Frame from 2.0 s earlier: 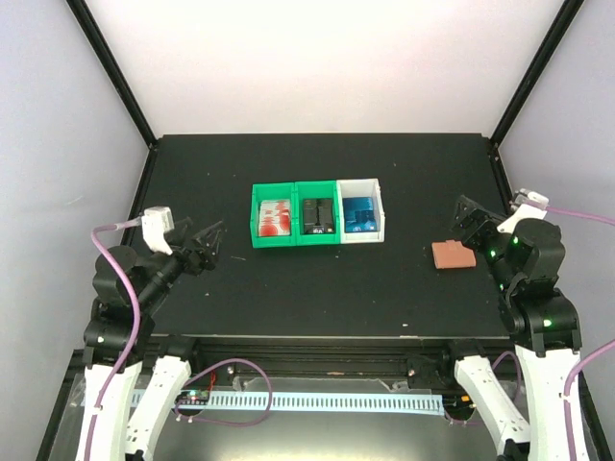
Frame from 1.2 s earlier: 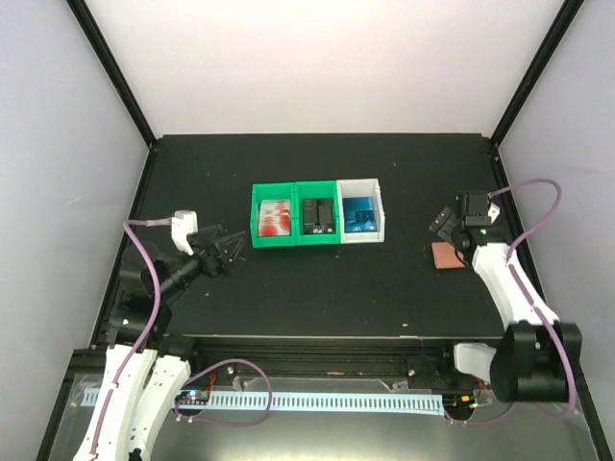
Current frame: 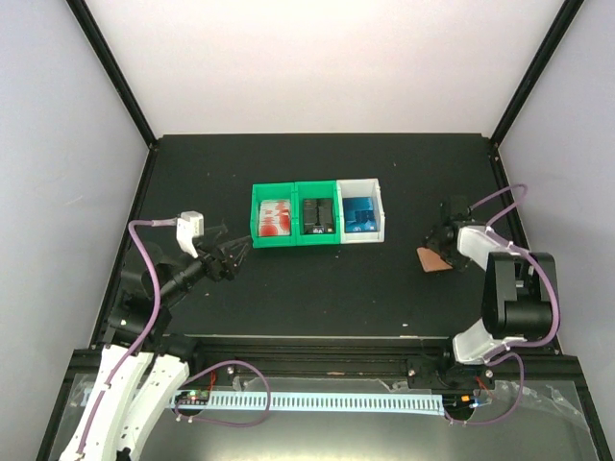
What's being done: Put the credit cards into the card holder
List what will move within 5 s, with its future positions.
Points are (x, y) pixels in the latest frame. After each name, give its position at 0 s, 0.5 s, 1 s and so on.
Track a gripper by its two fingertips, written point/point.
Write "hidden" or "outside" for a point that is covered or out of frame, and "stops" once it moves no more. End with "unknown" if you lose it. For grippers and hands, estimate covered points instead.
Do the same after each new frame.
salmon-pink card holder: (439, 256) (409, 269) (342, 286) (336, 285) (335, 285) (333, 285) (332, 286) (332, 287) (333, 287) (317, 272) (331, 290)
robot's left gripper: (226, 228)/(252, 239) (242, 236)/(264, 247) (253, 251)/(273, 261) (272, 271)/(295, 277) (305, 279)/(322, 282) (314, 283)/(324, 285) (313, 285)/(328, 287) (319, 292)/(330, 289) (324, 285)/(327, 284) (308, 272)/(309, 272) (318, 289)/(328, 293)
robot's right gripper: (431, 245)/(457, 262) (395, 257)/(420, 269) (331, 272)/(357, 278) (342, 267)/(366, 274) (342, 284)/(355, 291) (338, 282)/(350, 290) (337, 284)/(347, 290) (336, 284)/(345, 289) (336, 287)/(345, 293) (340, 275)/(354, 280) (355, 274)/(370, 282)

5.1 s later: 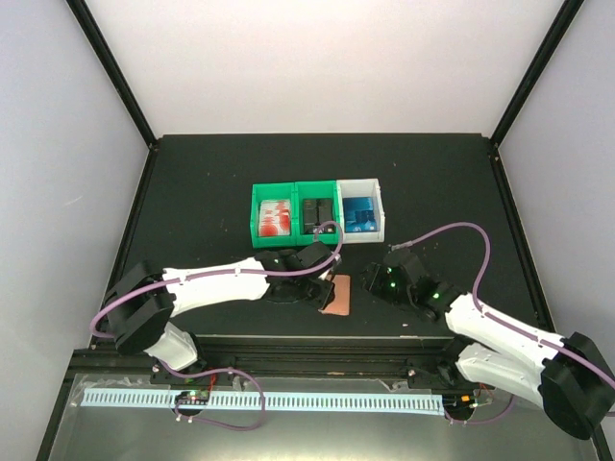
salmon-pink card holder: (335, 295) (335, 294) (334, 294) (323, 288) (305, 281) hidden hidden (306, 295) stops
robot's left gripper: (321, 292)/(332, 297) (317, 290)/(335, 296) (305, 303)/(327, 304) (314, 305)/(327, 301) (302, 291)/(304, 291) (269, 290)/(271, 291) (292, 297)/(301, 303) (304, 284)/(326, 294) (274, 295)/(295, 296) (284, 300)/(292, 299) (285, 300)/(292, 298)
robot's right gripper: (357, 274)/(372, 282) (354, 294)/(372, 300) (344, 298)/(353, 300) (337, 296)/(340, 297) (338, 287)/(351, 291) (361, 280)/(377, 285) (382, 281)/(398, 289) (377, 283)/(393, 291) (313, 296)/(332, 298) (294, 296)/(315, 295) (310, 297)/(332, 297)

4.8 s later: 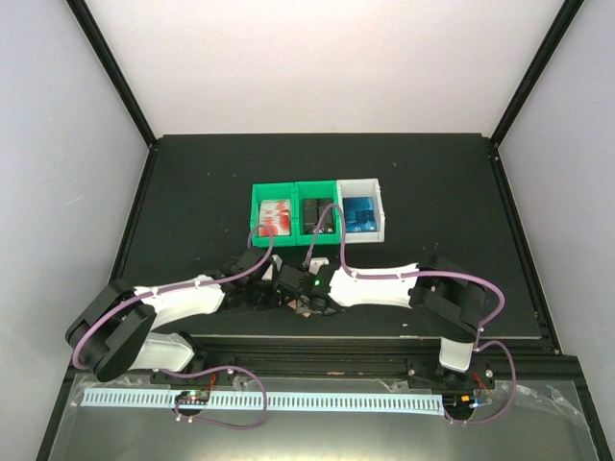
salmon-pink card holder: (306, 294) (311, 286) (322, 285) (327, 285) (325, 284) (326, 283) (325, 284) stops
robot's left gripper: (285, 300)/(292, 298) (286, 300)/(291, 298) (286, 299)/(294, 298) (296, 298)/(307, 295) (305, 294)/(317, 291) (312, 292)/(314, 291) (311, 291)/(313, 291) (310, 292)/(311, 292) (306, 293)/(310, 292) (288, 291)/(310, 290) (289, 290)/(311, 291)
robot's right gripper: (306, 299)/(328, 298) (318, 292)/(338, 293) (329, 289)/(349, 290) (331, 284)/(349, 283) (332, 283)/(341, 283) (329, 281)/(337, 281) (355, 278)/(369, 280) (337, 280)/(350, 281) (340, 285)/(343, 286) (338, 279)/(338, 279) (331, 274)/(331, 274)

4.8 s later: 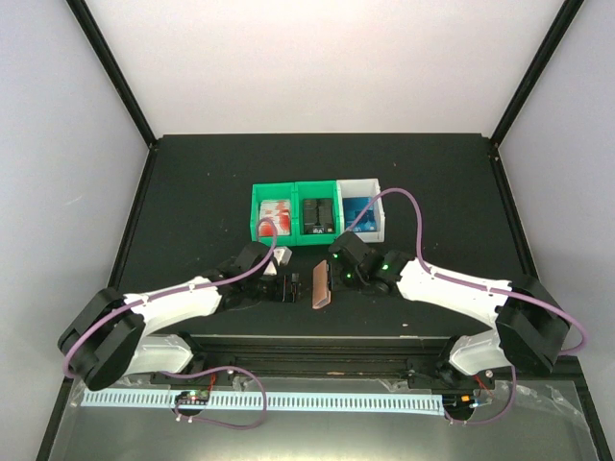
robot's left gripper: (288, 289)/(311, 289) (289, 287)/(311, 287) (287, 285)/(310, 284) (289, 286)/(313, 285) (290, 281)/(316, 282) (290, 284)/(318, 284) (284, 289)/(304, 290) (288, 290)/(295, 290) (289, 292)/(298, 292) (275, 291)/(292, 288) (260, 283)/(276, 278)
robot's right gripper: (333, 275)/(333, 275) (330, 273)/(330, 273) (331, 276)/(331, 276) (330, 275)/(330, 275) (329, 276)/(330, 276) (327, 277)/(327, 277) (330, 276)/(330, 276) (336, 270)/(348, 269) (312, 281)/(326, 279) (300, 300)/(324, 292) (301, 301)/(327, 293)

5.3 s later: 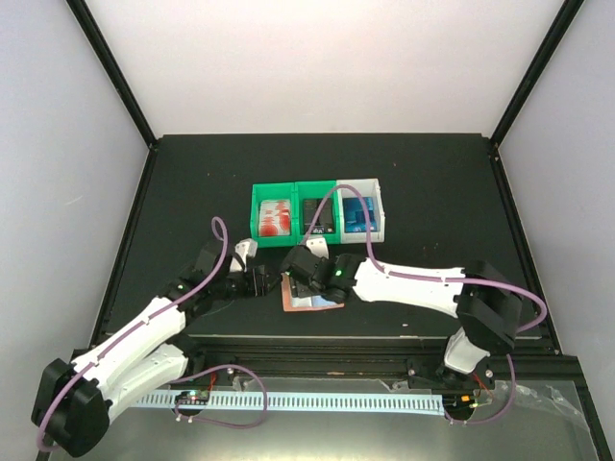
robot's left gripper: (266, 280)/(281, 278) (278, 269)/(293, 269) (279, 209)/(300, 220) (282, 221)/(291, 237) (282, 229)/(288, 243) (282, 243)/(287, 257) (281, 221)/(291, 245) (276, 224)/(286, 248) (277, 225)/(286, 248) (275, 228)/(284, 250) (269, 226)/(278, 250)
robot's right gripper: (295, 278)/(323, 273) (331, 258)/(356, 259) (351, 233)/(376, 235) (350, 247)/(371, 253) (350, 242)/(370, 248) (349, 231)/(369, 237) (346, 233)/(365, 239) (342, 234)/(362, 240) (346, 235)/(366, 241) (340, 240)/(360, 244) (333, 250)/(353, 254)

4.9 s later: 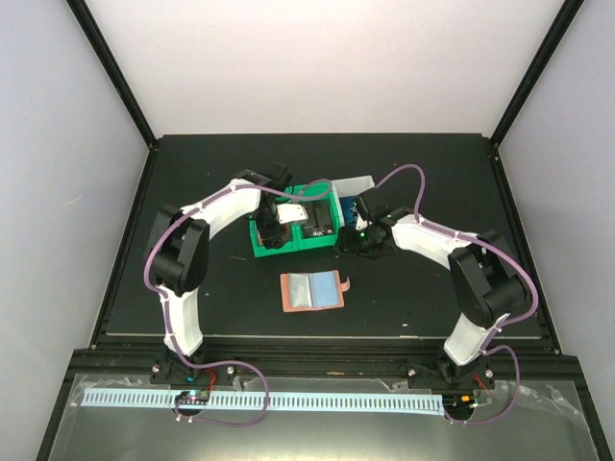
robot's left gripper: (270, 224)/(279, 248) (269, 233)/(278, 255) (269, 226)/(278, 253) (269, 222)/(278, 250) (273, 224)/(280, 247) (274, 227)/(282, 250) (275, 238)/(285, 259) (277, 241)/(285, 255) (281, 251)/(289, 266) (282, 249)/(291, 266) (265, 197)/(285, 224)
robot's right gripper: (335, 248)/(355, 252) (327, 249)/(347, 252) (323, 256)/(342, 256) (321, 253)/(340, 253) (317, 249)/(337, 249) (315, 248)/(335, 247) (315, 249)/(334, 248) (312, 250)/(331, 249) (309, 248)/(328, 248) (309, 247)/(327, 247) (313, 248)/(332, 247)

